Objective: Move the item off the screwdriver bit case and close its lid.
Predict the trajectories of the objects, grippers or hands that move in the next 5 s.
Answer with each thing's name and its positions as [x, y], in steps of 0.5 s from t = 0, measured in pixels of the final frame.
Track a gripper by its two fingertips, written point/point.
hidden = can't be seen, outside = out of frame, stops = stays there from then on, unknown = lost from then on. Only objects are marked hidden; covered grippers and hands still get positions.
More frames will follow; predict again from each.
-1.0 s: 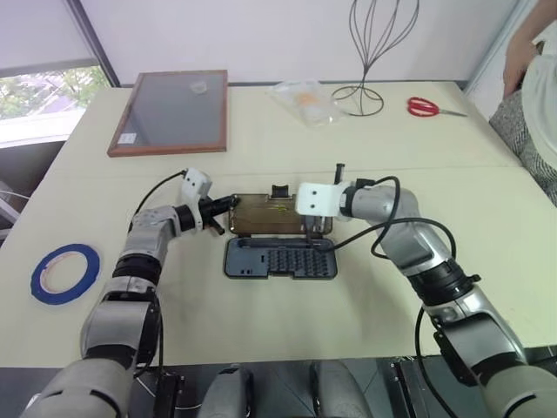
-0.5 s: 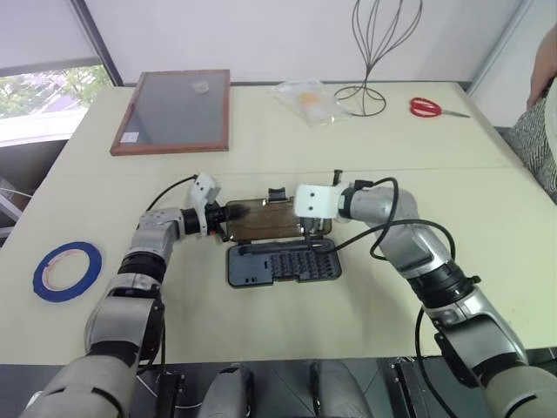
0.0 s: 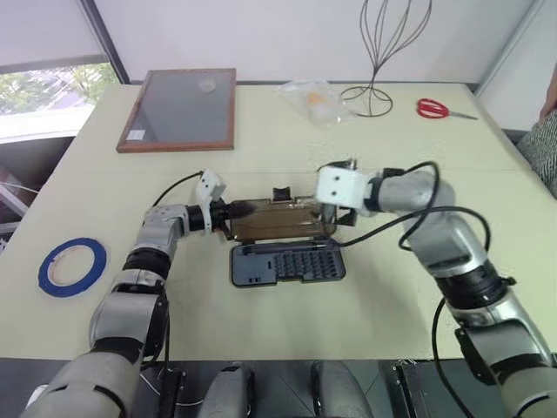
screwdriver bit case with tinted lid: [285, 241] [298, 242] [315, 237] [313, 239] [319, 253] stops
left gripper: [256, 206]/[256, 209] [264, 216]/[264, 219] [271, 223]/[271, 226] [275, 221]/[275, 225] [292, 239]/[291, 243] [307, 246]/[306, 249] [315, 235]/[315, 238] [316, 216]/[316, 219] [323, 223]/[322, 226] [326, 228]/[325, 231] [322, 227]/[321, 231]
right gripper: [316, 223]/[319, 197] [345, 197]/[364, 168] [361, 187]/[381, 157] [340, 206]/[358, 165] [355, 194]/[378, 154] [354, 222]/[374, 184] [356, 246]/[368, 218] [352, 267]/[355, 259] [338, 282]/[339, 279] [330, 276]/[331, 272] [328, 274]/[329, 270]

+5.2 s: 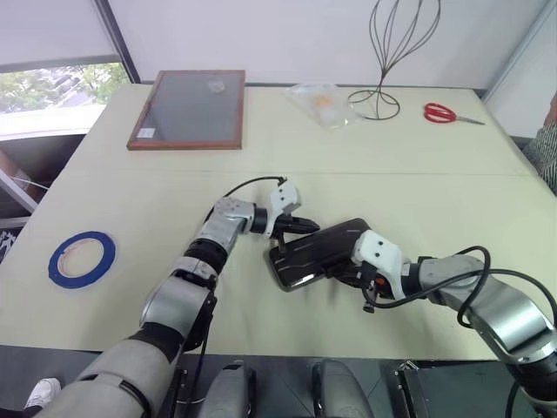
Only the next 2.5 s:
left gripper: [319, 226]/[319, 230] [321, 228]/[320, 232] [314, 226]/[313, 229] [312, 226]/[312, 229] [303, 213]/[303, 216] [284, 187]/[284, 190]
right gripper: [328, 273]/[329, 270] [328, 275]/[329, 272] [324, 271]/[325, 267] [323, 269]/[324, 266] [353, 266]/[353, 262] [377, 258]/[377, 254]

